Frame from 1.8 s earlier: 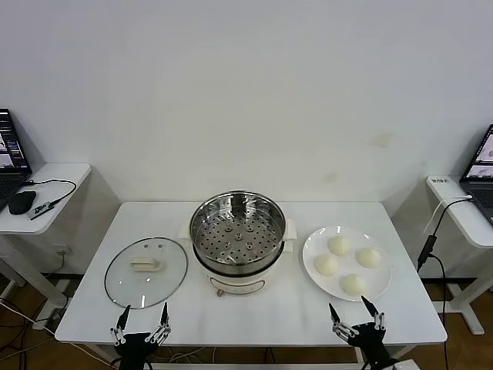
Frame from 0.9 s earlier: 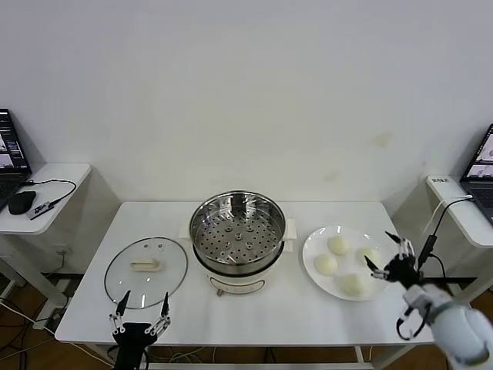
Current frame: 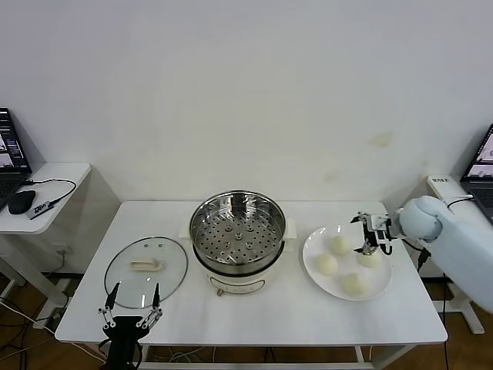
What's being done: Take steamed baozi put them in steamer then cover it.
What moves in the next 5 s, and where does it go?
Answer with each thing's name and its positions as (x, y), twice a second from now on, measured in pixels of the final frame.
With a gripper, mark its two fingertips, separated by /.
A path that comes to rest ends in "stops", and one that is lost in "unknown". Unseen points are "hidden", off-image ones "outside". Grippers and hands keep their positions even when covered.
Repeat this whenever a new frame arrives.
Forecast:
white baozi: (339, 245) (339, 245) (339, 245) (339, 245) (343, 240) (339, 210) (300, 189) (271, 195) (246, 207) (236, 212) (236, 213)
robot's left gripper: (120, 282)/(158, 282) (114, 281)/(153, 282) (112, 282)/(151, 283) (112, 282)/(151, 283) (112, 280)/(152, 281) (117, 273)/(156, 275) (115, 270)/(155, 273) (109, 273)/(149, 274) stops
robot's right gripper: (352, 227)/(355, 253) (348, 232)/(353, 257) (342, 234)/(347, 257) (340, 239)/(344, 255) (344, 234)/(347, 250) (340, 201)/(343, 218) (296, 177)/(302, 195) (242, 194)/(253, 210) (231, 206)/(246, 217) (227, 208)/(245, 218) (228, 194)/(251, 209)

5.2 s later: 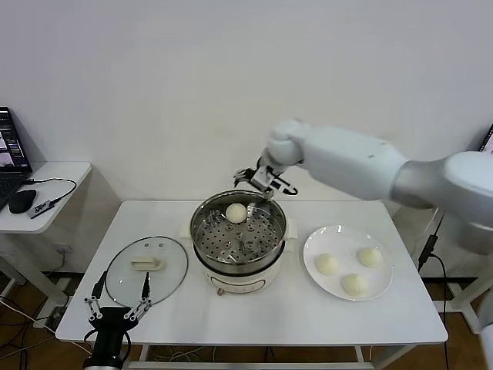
white baozi: (326, 264) (326, 264) (326, 264) (326, 264) (326, 264) (326, 262) (326, 246) (306, 221) (264, 208) (242, 217) (219, 226)
robot's left gripper: (108, 270)/(149, 272) (117, 269)/(157, 272) (118, 270)/(156, 273) (113, 274)/(152, 276) (114, 274)/(152, 277) (114, 273)/(153, 276) (115, 270)/(154, 273) (119, 265)/(159, 269) (113, 260)/(153, 263) (110, 258)/(151, 261) (109, 257)/(151, 260)
robot's right gripper: (242, 185)/(264, 203) (307, 197)/(320, 224) (334, 233)/(342, 261) (329, 245)/(336, 271) (326, 253)/(332, 277) (326, 256)/(330, 274) (329, 243)/(333, 260) (313, 203)/(316, 222) (258, 202)/(260, 222) (222, 215)/(223, 233) (211, 221)/(212, 241)

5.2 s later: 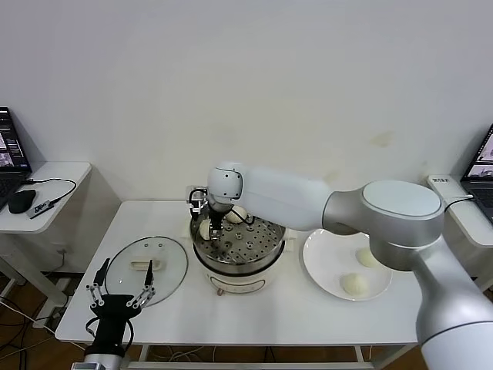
white baozi: (354, 284) (354, 284) (354, 284) (354, 284) (354, 284) (354, 284) (354, 284) (344, 255) (334, 225) (296, 210) (251, 224)
robot's left gripper: (110, 257)/(152, 259) (114, 255)/(155, 258) (120, 262)/(160, 265) (122, 270)/(161, 273) (118, 273)/(157, 276) (116, 274)/(155, 276) (116, 274)/(155, 276) (116, 271)/(155, 274) (115, 267)/(155, 270) (109, 267)/(149, 269) (102, 267)/(143, 268)
robot's right gripper: (212, 218)/(212, 242) (233, 203)/(238, 230) (303, 207)/(312, 235) (352, 240)/(361, 268) (361, 265)/(369, 293) (353, 270)/(361, 297) (352, 274)/(358, 295) (357, 264)/(362, 283) (344, 223)/(348, 243) (290, 198)/(297, 218) (241, 219)/(254, 236)

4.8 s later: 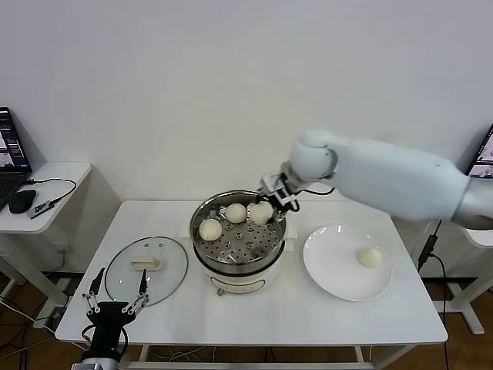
white baozi: (261, 213) (236, 240) (233, 251) stops
white baozi: (369, 257) (369, 257) (369, 257) (369, 257) (369, 257) (369, 257) (369, 257) (369, 257) (369, 257) (370, 256) (370, 247)
robot's left gripper: (105, 267)/(146, 268) (102, 266)/(142, 267) (102, 266)/(143, 267) (102, 266)/(143, 266) (104, 264)/(145, 265) (114, 262)/(153, 265) (119, 265)/(158, 268) (114, 268)/(153, 272) stops
robot's right gripper: (257, 206)/(267, 225) (228, 235)/(244, 249) (223, 248)/(242, 260) (221, 244)/(247, 259) (238, 212)/(261, 232) (305, 194)/(317, 222) (361, 220)/(367, 247) (374, 242)/(380, 268) (370, 245)/(375, 269) (370, 248)/(373, 266) (371, 244)/(374, 260)

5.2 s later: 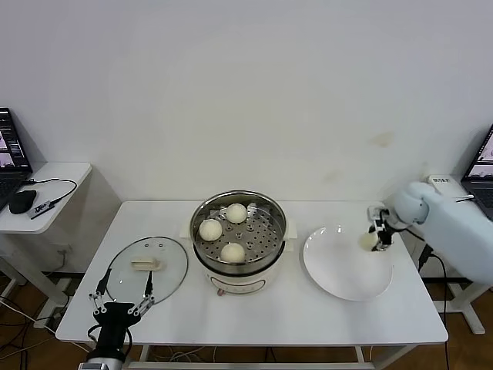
white baozi: (370, 241) (344, 207) (290, 208) (262, 220) (257, 227) stops
robot's left gripper: (112, 267)/(152, 270) (118, 263)/(157, 267) (114, 264)/(153, 267) (110, 266)/(150, 268) (109, 266)/(149, 268) (109, 266)/(149, 268) (111, 265)/(151, 267) (111, 268)/(150, 269) (106, 269)/(145, 271) (115, 262)/(141, 277) (136, 261)/(145, 278)
robot's right gripper: (371, 234)/(373, 251) (345, 201)/(347, 219) (289, 198)/(291, 218) (264, 215)/(264, 234) (263, 220)/(262, 238) (262, 216)/(260, 241) (267, 203)/(263, 231) (282, 188)/(267, 215) (329, 191)/(302, 208) (384, 239)/(352, 245) (409, 268)/(374, 270)

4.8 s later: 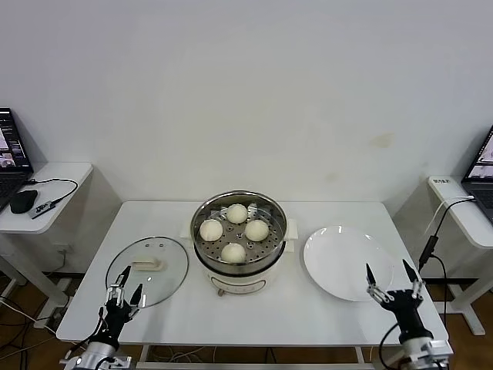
glass lid with cream handle: (146, 272) (146, 272) (146, 272) (146, 272) (144, 269) (131, 263) (124, 247) (152, 230) (196, 222) (218, 222) (235, 225)
robot's left gripper: (132, 265)/(145, 282) (138, 250)/(144, 268) (143, 243)/(147, 261) (145, 235)/(148, 253) (144, 238)/(146, 247) (135, 238)/(135, 240) (112, 220)/(113, 222) (143, 201)/(144, 203) (190, 190)/(191, 192) (221, 193)/(222, 195) (235, 196)/(235, 198)
robot's right gripper: (402, 258)/(368, 261) (414, 277)/(379, 278) (415, 282)/(380, 282) (415, 285)/(380, 284) (414, 285)/(379, 284) (411, 283)/(376, 283) (401, 280)/(367, 282) (391, 280)/(357, 283) (379, 281)/(346, 286) (372, 283)/(341, 289) (369, 285)/(338, 291)

